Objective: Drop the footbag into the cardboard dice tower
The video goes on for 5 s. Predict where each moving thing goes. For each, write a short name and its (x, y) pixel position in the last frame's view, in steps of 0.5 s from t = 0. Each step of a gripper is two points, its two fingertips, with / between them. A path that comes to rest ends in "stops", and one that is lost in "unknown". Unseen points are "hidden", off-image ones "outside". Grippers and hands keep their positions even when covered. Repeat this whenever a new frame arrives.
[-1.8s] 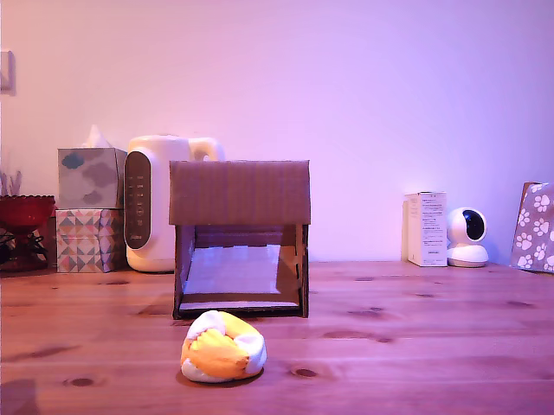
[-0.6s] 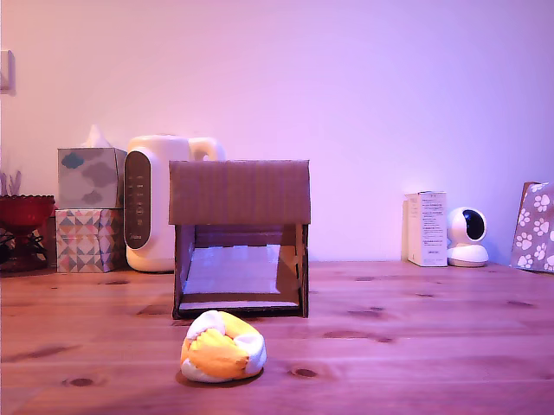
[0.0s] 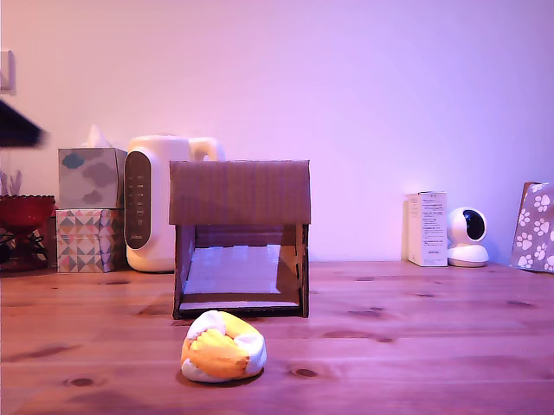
yellow and white footbag: (222, 347) (222, 347) (222, 347) (222, 347) (221, 331) (213, 250) (206, 170) (217, 124) (234, 86) (250, 163) (266, 240)
gripper: (33, 130)/(33, 130) (132, 214)/(133, 214) (162, 276)/(182, 270) (180, 301)/(222, 303) (210, 339)/(254, 347) (230, 333)/(242, 334) (223, 157)/(229, 153) (210, 34)/(217, 32) (239, 80)/(246, 78) (247, 129)/(253, 127) (234, 125)/(266, 117)

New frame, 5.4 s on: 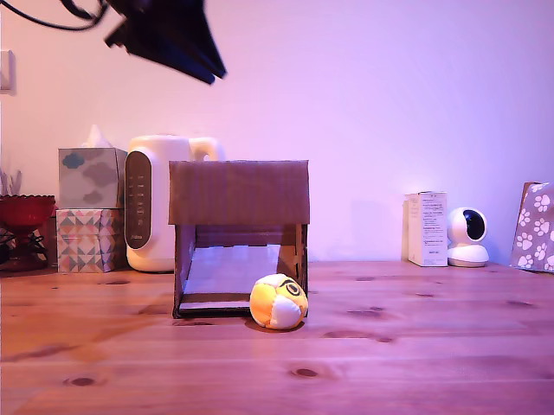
yellow and white footbag: (279, 302) (279, 302) (279, 302) (279, 302) (279, 302) (279, 302) (279, 302) (279, 302) (279, 302) (278, 280) (277, 245)
gripper: (220, 85)/(229, 79) (211, 61)/(212, 60) (167, 123)/(168, 122) (107, 176)/(108, 176) (184, 197)/(185, 197) (232, 227)/(235, 226) (224, 238)/(281, 222) (252, 258)/(313, 248) (251, 288)/(311, 286) (267, 301)/(295, 300) (281, 296)/(286, 296)

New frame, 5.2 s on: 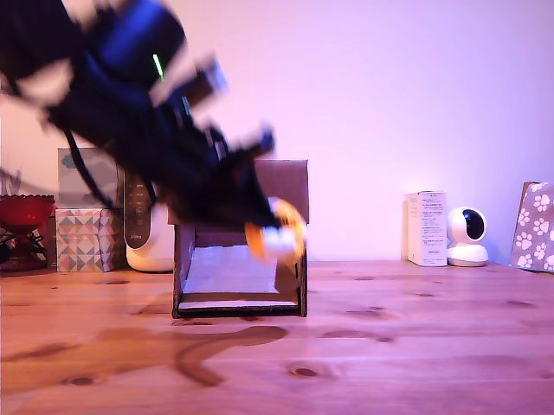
yellow and white footbag: (276, 231) (261, 170) (246, 109) (231, 48) (242, 107) (244, 263) (233, 305) stops
gripper: (280, 240)/(284, 239) (262, 127)/(265, 125) (235, 31)/(239, 29) (231, 45)/(235, 43) (250, 114)/(253, 113) (232, 121)/(261, 111) (233, 115)/(238, 113) (225, 62)/(226, 61) (189, 88)/(190, 87) (123, 165)/(124, 165) (137, 203)/(137, 203)

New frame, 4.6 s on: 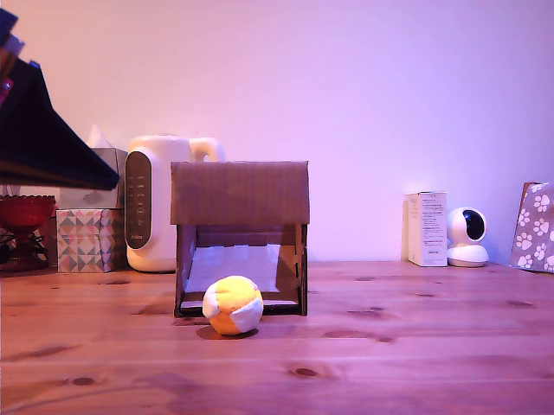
yellow and white footbag: (233, 305) (233, 305) (233, 305) (233, 305) (233, 305) (238, 290) (228, 197) (218, 104) (225, 76) (235, 111) (248, 243)
gripper: (118, 173)/(118, 173) (144, 212)/(144, 212) (172, 249)/(209, 237) (185, 280)/(232, 274) (223, 309)/(267, 307) (251, 301)/(257, 300) (244, 214)/(249, 212) (229, 99)/(235, 97) (234, 57)/(239, 55) (247, 128)/(251, 126) (233, 120)/(264, 108)

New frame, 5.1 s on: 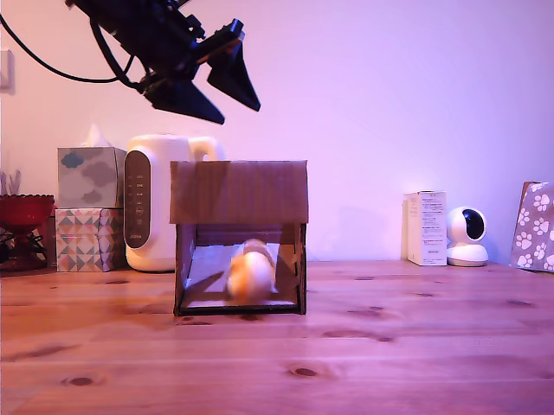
yellow and white footbag: (251, 273) (250, 300) (250, 300) (250, 300) (250, 300) (250, 300) (250, 300) (250, 300) (250, 300) (250, 299) (252, 291)
gripper: (230, 121)/(263, 108) (229, 95)/(233, 92) (221, 104)/(221, 103) (189, 154)/(190, 153) (163, 173)/(164, 173) (167, 186)/(168, 186) (208, 238)/(214, 236) (196, 263)/(245, 251) (219, 283)/(271, 276) (244, 291)/(263, 289) (256, 289)/(258, 289)

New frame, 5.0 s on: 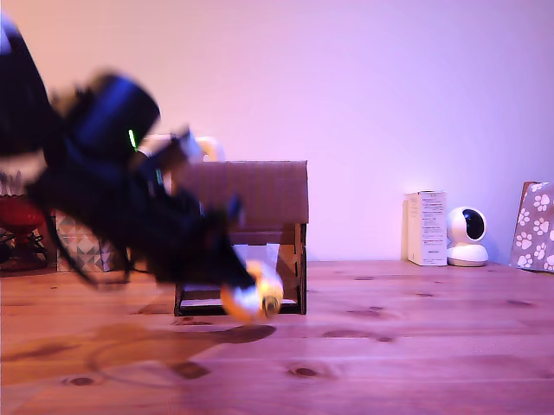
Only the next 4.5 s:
yellow and white footbag: (252, 291) (231, 188) (213, 54) (224, 84) (236, 114) (222, 232) (211, 299) (209, 306) stops
gripper: (256, 289)/(258, 289) (237, 187)/(239, 186) (211, 44)/(213, 43) (233, 47)/(235, 46) (244, 107)/(246, 106) (233, 119)/(245, 114) (217, 120)/(233, 113) (212, 112)/(212, 112) (187, 103)/(187, 103) (161, 149)/(161, 149)

